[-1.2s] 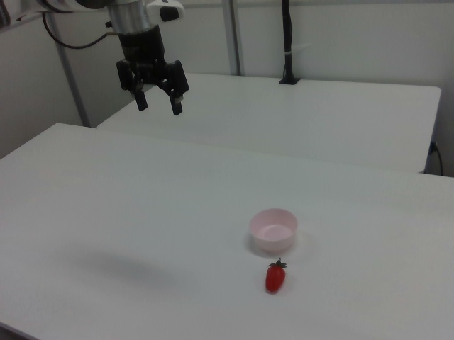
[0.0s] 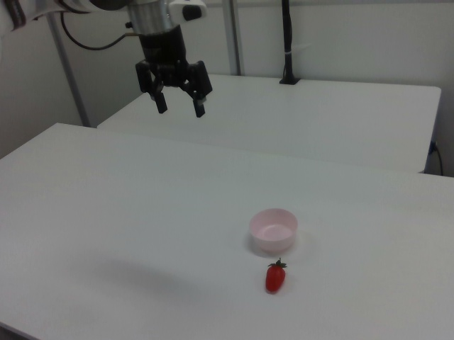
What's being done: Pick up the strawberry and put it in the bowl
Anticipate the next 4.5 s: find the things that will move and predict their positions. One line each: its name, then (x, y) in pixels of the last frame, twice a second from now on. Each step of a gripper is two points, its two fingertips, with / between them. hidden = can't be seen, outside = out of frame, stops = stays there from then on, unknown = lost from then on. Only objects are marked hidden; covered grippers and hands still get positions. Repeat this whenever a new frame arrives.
red strawberry: (275, 277) (275, 277) (275, 277) (275, 277) (275, 277) (275, 266) (275, 248) (275, 230) (270, 231) (267, 235)
gripper: (200, 116)/(166, 113) (242, 142)/(202, 139) (282, 206)/(239, 204) (294, 257)/(253, 254) (298, 276)/(263, 271) (291, 282)/(268, 278) (287, 270)/(270, 267) (287, 209)/(272, 206) (279, 199)/(249, 192) (174, 149)/(147, 146)

